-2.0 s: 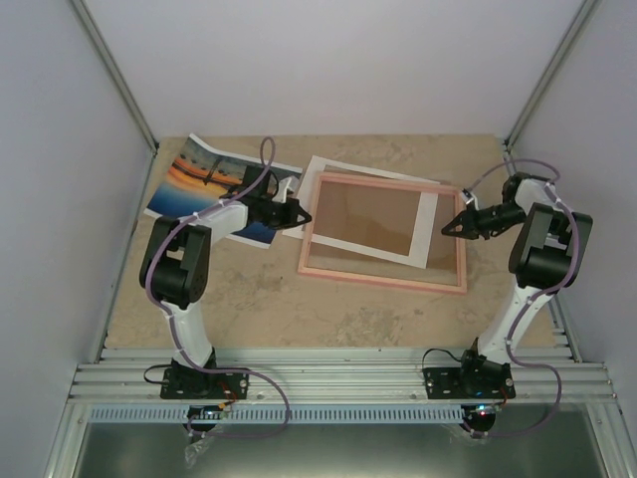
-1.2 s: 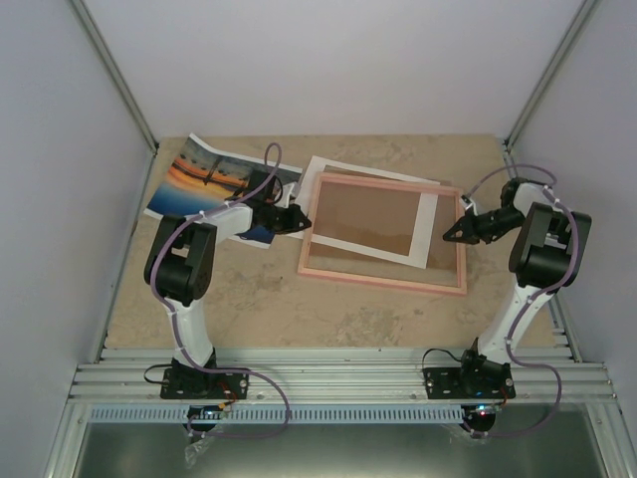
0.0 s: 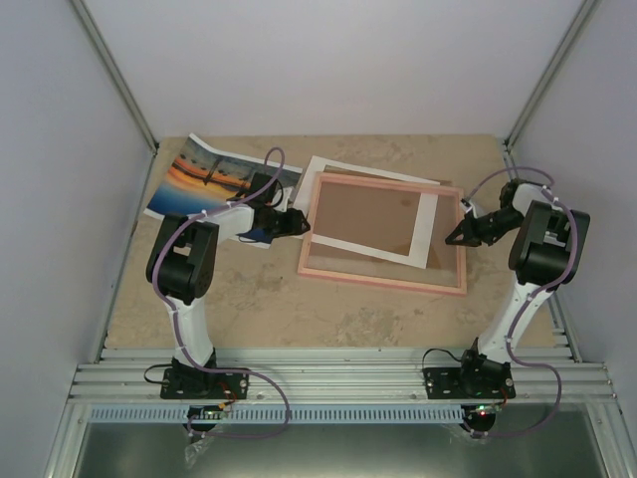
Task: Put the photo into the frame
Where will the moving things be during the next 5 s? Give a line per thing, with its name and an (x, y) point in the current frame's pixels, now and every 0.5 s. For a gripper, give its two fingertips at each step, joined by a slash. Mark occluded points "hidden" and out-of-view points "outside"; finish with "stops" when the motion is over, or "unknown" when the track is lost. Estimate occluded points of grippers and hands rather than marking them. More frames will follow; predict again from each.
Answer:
robot's right gripper: (447, 242)/(448, 242) (448, 243)/(448, 243) (450, 243)/(450, 243) (450, 243)/(451, 243) (451, 243)/(451, 243) (451, 243)/(451, 243) (451, 243)/(451, 243) (451, 244)/(451, 244) (449, 243)/(454, 244) (452, 234)/(464, 237) (464, 224)/(479, 226)

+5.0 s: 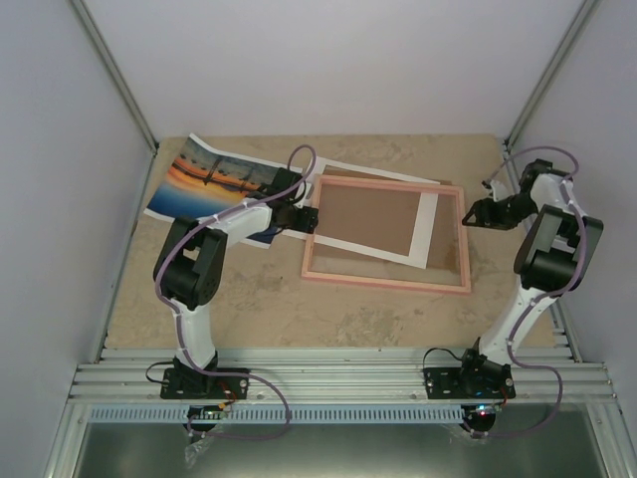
white mat border: (364, 210) (364, 210) (364, 210) (364, 210) (364, 210) (364, 210) (364, 210) (364, 209) (364, 209) (363, 208) (350, 198)
robot's left gripper: (295, 218)/(317, 223) (292, 219)/(315, 225) (293, 222)/(317, 231) (295, 206)/(322, 216) (294, 171)/(312, 172) (299, 171)/(310, 169) (301, 178)/(309, 176) (306, 180)/(309, 179) stops
robot's right gripper: (463, 223)/(479, 225) (455, 230)/(470, 234) (454, 233)/(468, 236) (458, 232)/(471, 235) (461, 225)/(474, 228) (466, 226)/(478, 229) (466, 226)/(477, 229) (463, 228)/(471, 231) (460, 226)/(468, 229) stops

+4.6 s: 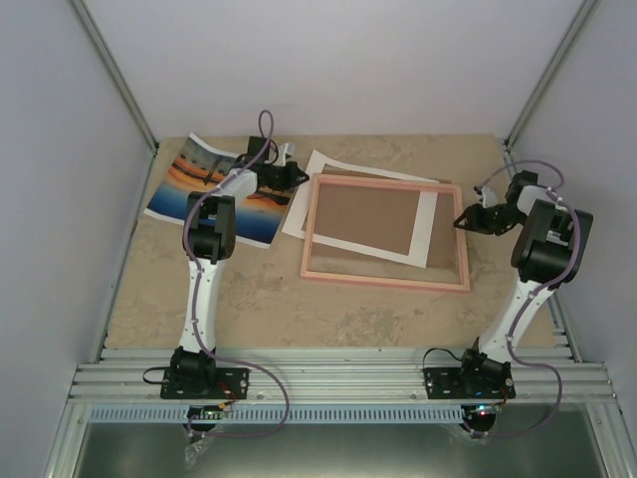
pink wooden picture frame: (385, 231) (389, 235) (393, 240) (393, 242) (384, 244) (378, 245) stops
white mat border: (363, 208) (345, 194) (326, 180) (281, 141) (266, 105) (306, 132) (354, 196) (358, 247) (363, 245) (374, 242) (379, 240)
robot's left gripper: (308, 179)/(308, 179) (305, 177)/(305, 177) (278, 152)/(279, 152) (210, 116)/(211, 115) (189, 62)/(190, 62) (261, 90)/(261, 90) (296, 164)/(296, 164) (289, 217)/(289, 216) (297, 219)/(297, 219) (309, 214)/(309, 213) (316, 213)/(317, 212)
robot's right gripper: (455, 225)/(463, 227) (459, 225)/(465, 227) (464, 226)/(469, 228) (464, 227)/(469, 229) (448, 230)/(458, 235) (456, 203)/(471, 204) (472, 203)/(486, 203) (469, 214)/(484, 215) stops

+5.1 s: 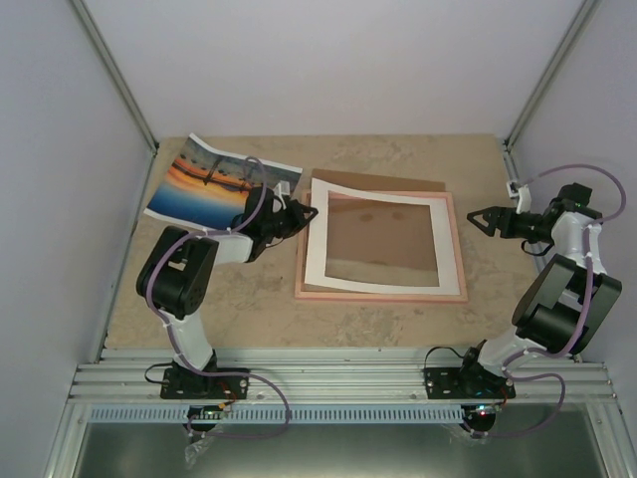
sunset photo: (225, 191) (225, 191) (225, 191) (225, 191) (225, 191) (225, 191) (225, 191) (225, 191) (228, 192) (231, 192) (226, 174)
robot's left gripper: (316, 212)/(317, 211) (314, 217)/(324, 212) (293, 200)/(325, 198) (285, 231)/(304, 236) (289, 244)/(298, 245) (286, 229)/(295, 229) (248, 204)/(274, 212) (181, 157)/(214, 165) (152, 160)/(181, 163) (159, 182)/(178, 183) (170, 166)/(170, 166)
robot's right gripper: (469, 216)/(484, 217) (469, 216)/(484, 217) (469, 218)/(485, 218) (463, 253)/(478, 255) (456, 261)/(464, 263) (442, 258)/(450, 259) (446, 243)/(458, 243) (449, 227)/(461, 226) (449, 223)/(461, 222) (448, 223)/(460, 222) (450, 214)/(462, 211)

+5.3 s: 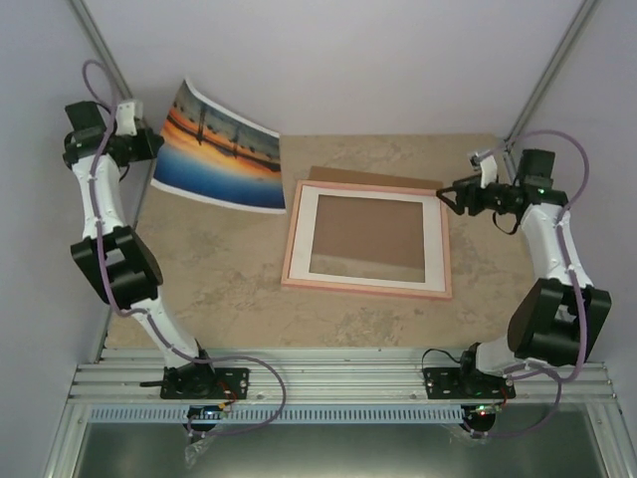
sunset photo: (219, 154) (218, 154) (220, 162) (233, 173) (237, 170) (268, 167) (299, 187) (313, 210) (311, 232) (352, 203) (413, 183)
robot's left gripper: (161, 141)/(162, 140) (150, 111)/(151, 110) (167, 118)/(167, 117) (183, 128)/(183, 127) (188, 130)/(188, 130) (178, 134)/(201, 116) (202, 111)/(233, 152) (282, 172)/(291, 197) (316, 221)/(316, 222) (342, 194)/(342, 195) (404, 162)/(404, 163)
robot's right gripper: (438, 193)/(454, 185) (357, 171)/(374, 142) (256, 181)/(266, 141) (232, 178)/(239, 151) (227, 166)/(228, 162) (274, 136)/(274, 135) (325, 153)/(325, 152) (336, 181)/(336, 180) (348, 195)/(348, 195) (413, 169)/(448, 125) (504, 106)/(578, 72)

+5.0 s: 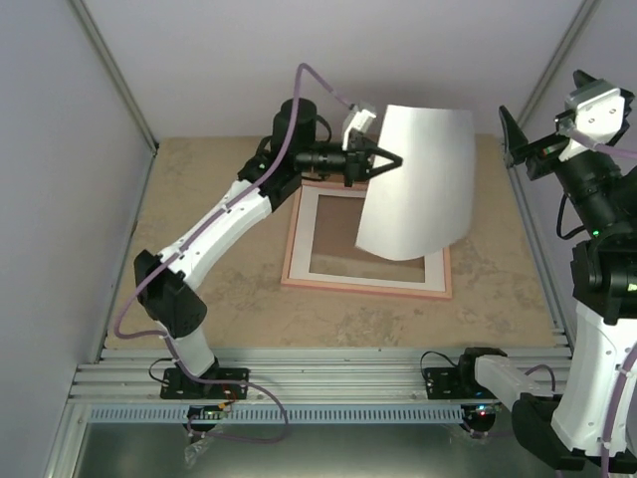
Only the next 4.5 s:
sunset photo: (419, 181) (388, 220) (376, 236) (373, 237) stops
robot's left gripper: (400, 161)/(400, 161) (343, 196)/(344, 196) (331, 209)/(331, 209) (327, 201)/(328, 201) (324, 204)/(324, 204) (322, 201)/(322, 201) (320, 201)/(320, 201) (323, 204)/(323, 204) (311, 202)/(324, 204) (288, 186)/(311, 192)
robot's right gripper: (503, 106)/(576, 72) (460, 146)/(509, 119) (436, 193)/(470, 167) (433, 199)/(467, 174) (432, 204)/(464, 179) (431, 209)/(461, 184) (433, 222)/(461, 199) (433, 228)/(459, 207) (433, 229)/(458, 208) (431, 228)/(455, 210)

